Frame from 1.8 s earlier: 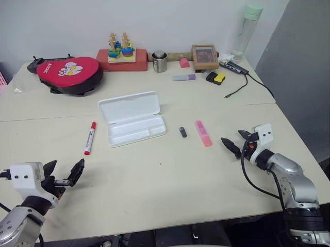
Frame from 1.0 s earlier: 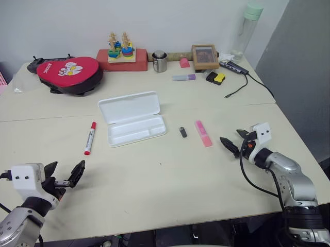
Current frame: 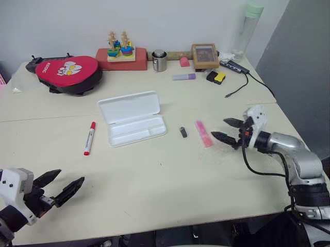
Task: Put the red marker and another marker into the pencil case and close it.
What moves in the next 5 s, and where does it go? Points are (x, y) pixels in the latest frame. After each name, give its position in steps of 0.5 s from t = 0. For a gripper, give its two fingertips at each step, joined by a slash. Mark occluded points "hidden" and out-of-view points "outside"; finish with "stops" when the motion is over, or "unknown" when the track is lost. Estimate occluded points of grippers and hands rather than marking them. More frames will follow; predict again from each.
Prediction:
white plastic pencil case: (133, 119) (133, 119) (133, 119) (133, 119) (138, 113) (141, 115) (142, 123) (145, 141) (142, 156) stops
left gripper: (61, 170)/(84, 178) (63, 167)/(86, 178) (69, 169)/(91, 180) (74, 168)/(95, 179) (74, 169)/(96, 179) (75, 168)/(97, 178) (78, 167)/(100, 177) (85, 165)/(104, 177) (85, 160)/(103, 173) (75, 149)/(96, 159) (79, 142)/(99, 148)
right gripper: (211, 132)/(223, 120) (172, 144)/(173, 121) (162, 150)/(161, 127) (159, 150)/(157, 129) (160, 146)/(159, 132) (161, 143)/(161, 136) (164, 149)/(164, 144) (168, 167)/(168, 162) (173, 176)/(170, 164) (176, 167)/(173, 153) (178, 159)/(176, 145)

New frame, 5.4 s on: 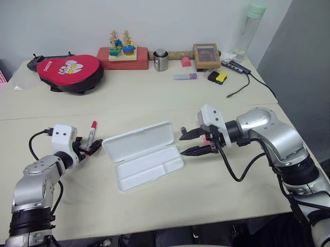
red-capped white marker: (90, 138) (90, 138) (87, 136) (111, 130) (145, 135) (147, 144) (149, 152) (151, 161) (151, 163) stops
left gripper: (82, 137)/(102, 139) (87, 138)/(96, 139) (84, 137)/(90, 139) (106, 130)/(111, 135) (138, 134)/(142, 141) (142, 143)/(145, 149) (145, 151)/(148, 157) (148, 158)/(151, 165) (144, 147)/(150, 165) (134, 133)/(143, 161) (125, 133)/(135, 159)
right gripper: (180, 153)/(179, 139) (180, 153)/(179, 138) (180, 153)/(179, 138) (185, 152)/(184, 138) (189, 151)/(188, 137) (187, 150)/(186, 137) (186, 150)/(184, 136) (184, 149)/(183, 136) (187, 143)/(187, 130) (190, 134)/(193, 123) (193, 134)/(198, 124)

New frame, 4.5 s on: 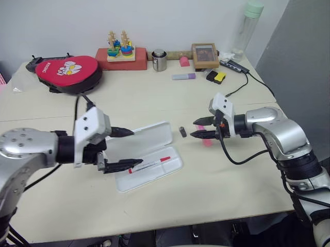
pink highlighter: (203, 134) (203, 134) (204, 133) (204, 133) (202, 135) (183, 149) (154, 167) (140, 172) (138, 175) (140, 178) (139, 178)
left gripper: (134, 133)/(143, 161) (125, 133)/(135, 159) (115, 132)/(128, 157) (108, 131)/(122, 155) (107, 132)/(121, 154) (99, 133)/(113, 153) (96, 134)/(108, 154) (97, 134)/(108, 153) (98, 133)/(109, 152) (101, 130)/(112, 151) (107, 125)/(118, 149)
right gripper: (190, 134)/(193, 123) (193, 134)/(198, 124) (196, 135)/(204, 125) (199, 135)/(208, 127) (198, 138)/(203, 131) (181, 155)/(181, 143) (155, 174)/(153, 162) (142, 178)/(139, 167) (139, 182)/(135, 166) (151, 176)/(147, 152) (174, 152)/(175, 129)

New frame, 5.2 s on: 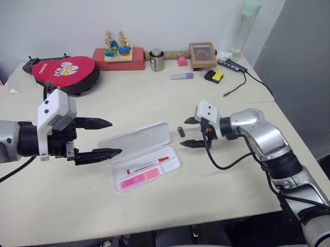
small dark grey eraser: (181, 132) (181, 132) (181, 132) (184, 135) (189, 142) (178, 153) (165, 161) (169, 163) stops
left gripper: (112, 125)/(122, 150) (122, 133)/(130, 160) (123, 131)/(132, 158) (122, 132)/(132, 158) (121, 133)/(131, 159) (119, 134)/(128, 160) (117, 135)/(125, 160) (117, 135)/(126, 159) (115, 133)/(125, 156) (94, 137)/(109, 157) (78, 150)/(97, 166)
right gripper: (180, 144)/(184, 122) (175, 140)/(184, 124) (178, 137)/(184, 126) (184, 139)/(187, 132) (192, 146)/(193, 139) (183, 156)/(182, 150) (169, 163)/(168, 158) (174, 164)/(172, 156) (175, 158)/(172, 138) (181, 146)/(181, 131) (180, 131)/(180, 127)

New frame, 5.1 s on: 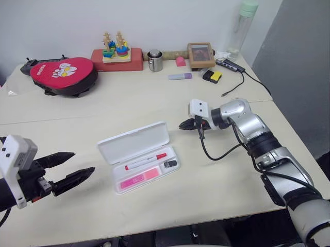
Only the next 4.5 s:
white plastic pencil case: (140, 157) (140, 157) (141, 162) (144, 168) (145, 169) (144, 169) (144, 169) (146, 169) stops
left gripper: (75, 153)/(95, 168) (65, 155)/(87, 169) (63, 152)/(85, 165) (70, 146)/(90, 159) (76, 143)/(96, 157) (79, 142)/(98, 156) (81, 147)/(100, 160) (70, 155)/(93, 162) (50, 157)/(78, 153) (48, 159)/(77, 151)
right gripper: (179, 128)/(179, 126) (167, 125)/(166, 122) (166, 132)/(165, 130) (166, 153)/(165, 150) (159, 160)/(158, 158) (158, 160)/(157, 157) (156, 153)/(155, 151) (164, 140)/(164, 138) (187, 133)/(189, 131) (203, 130)/(205, 129)

